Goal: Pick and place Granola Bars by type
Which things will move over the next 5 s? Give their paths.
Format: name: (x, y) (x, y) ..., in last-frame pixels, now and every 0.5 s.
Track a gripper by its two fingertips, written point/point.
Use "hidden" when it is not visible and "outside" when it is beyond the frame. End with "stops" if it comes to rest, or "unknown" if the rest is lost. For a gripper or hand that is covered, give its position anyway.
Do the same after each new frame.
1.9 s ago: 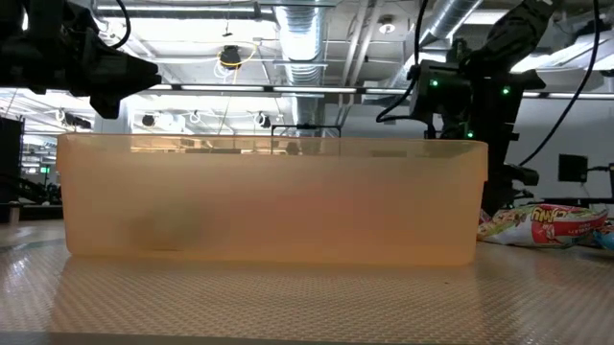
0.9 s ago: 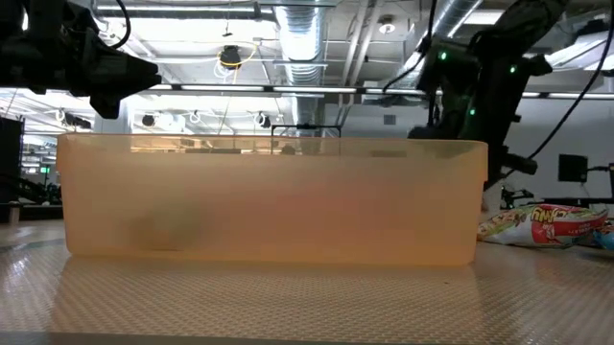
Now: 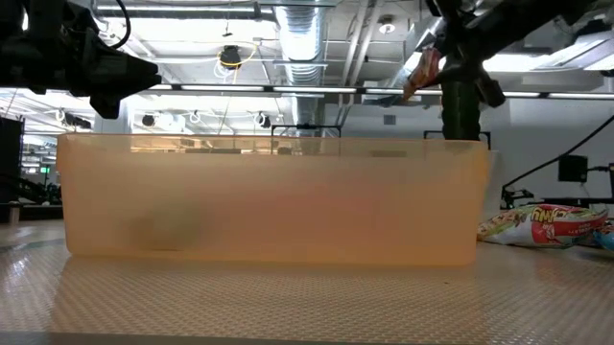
orange snack packet: (423, 73) (375, 79) hidden hidden hidden hidden hidden hidden hidden hidden hidden
robot's right gripper: (409, 80)/(413, 87) (362, 87)/(366, 93) (295, 81)/(300, 89) (281, 107)/(287, 114) (287, 172)/(294, 177) (290, 176)/(297, 181) (289, 175)/(302, 184) (304, 119)/(316, 130) (325, 37)/(333, 51) (348, 27)/(356, 43) (443, 90)/(453, 106)

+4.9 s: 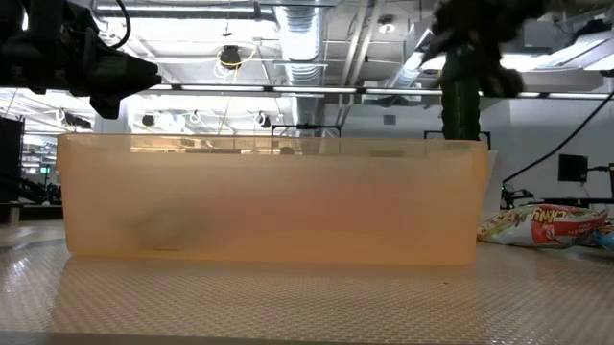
red and white snack bag: (540, 226) (540, 226) (540, 226) (540, 226) (540, 226) (540, 226) (540, 226) (540, 226) (537, 222) (504, 179) (425, 73)
translucent orange plastic bin: (272, 199) (272, 199) (272, 199) (272, 199) (272, 199) (272, 199) (272, 199) (272, 199) (269, 199) (260, 199) (260, 199)
robot's right gripper: (421, 72)/(430, 88) (495, 127)/(505, 142) (489, 150)/(503, 163) (498, 168)/(514, 174) (515, 201)/(530, 203) (520, 214)/(534, 214) (499, 216)/(527, 215) (503, 241)/(527, 241) (510, 242)/(516, 243) (474, 201)/(476, 202) (402, 96)/(404, 98)

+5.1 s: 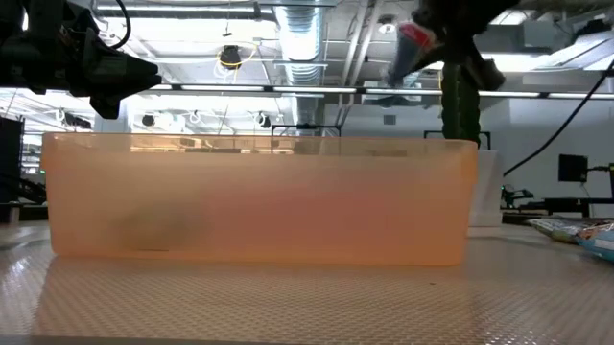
red and white snack bag: (409, 52) (388, 54) (315, 82) (329, 109) hidden hidden hidden hidden hidden hidden hidden
robot's right gripper: (392, 74)/(393, 76) (372, 76)/(374, 78) (304, 94)/(306, 96) (320, 122)/(323, 124) (325, 177)/(327, 179) (330, 188)/(336, 191) (327, 177)/(335, 181) (326, 87)/(333, 94) (352, 64)/(358, 72) (471, 138)/(481, 145) (573, 179)/(584, 181)

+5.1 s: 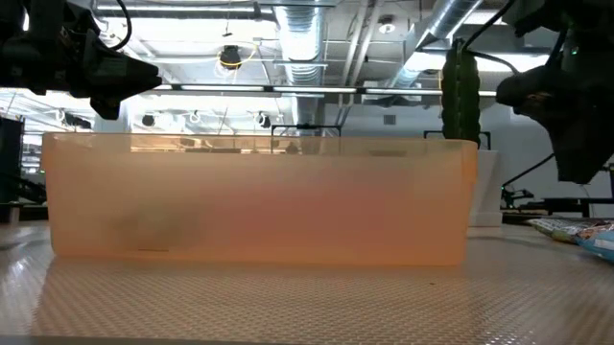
green and silver granola bar: (567, 230) (567, 230) (565, 229) (564, 228) (562, 227) (473, 153) (406, 103) (370, 87) (334, 72) (301, 66) (300, 85)
robot's right gripper: (568, 179)/(579, 181) (549, 179)/(578, 184) (558, 225)/(591, 223) (556, 246)/(588, 243) (562, 245)/(571, 244) (485, 197)/(490, 199) (369, 63)/(371, 68) (361, 34)/(362, 39) (338, 45)/(339, 50) (292, 65)/(293, 68) (292, 81)/(293, 84)

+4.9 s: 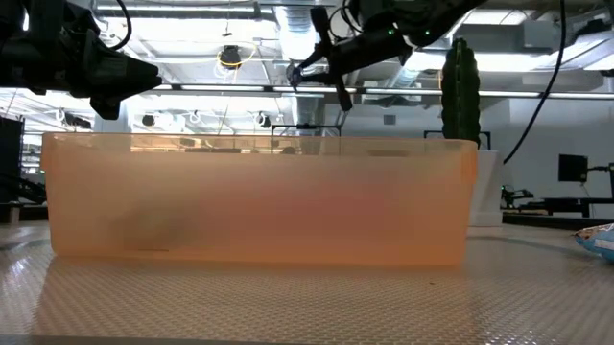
green and silver granola bar: (293, 75) (328, 127) hidden hidden hidden hidden hidden hidden hidden hidden hidden
robot's right gripper: (289, 75)/(290, 79) (321, 122)/(323, 124) (328, 129)/(330, 131) (323, 152)/(326, 153) (325, 153)/(331, 156) (325, 153)/(331, 156) (315, 142)/(321, 146) (293, 74)/(297, 82) outside (393, 12)/(395, 29) (486, 85)/(498, 99)

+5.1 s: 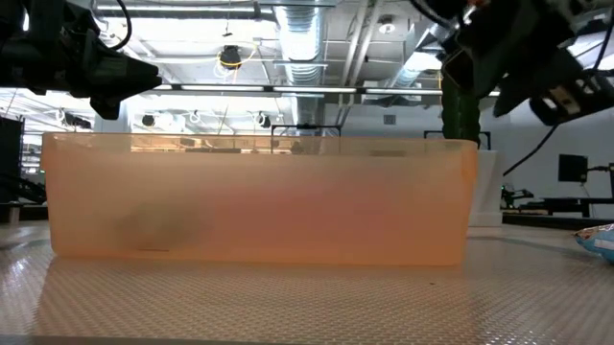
robot's right gripper: (481, 100)/(493, 113) (465, 125)/(477, 135) (489, 138)/(501, 148) (541, 130)/(555, 140) outside outside outside outside outside outside outside

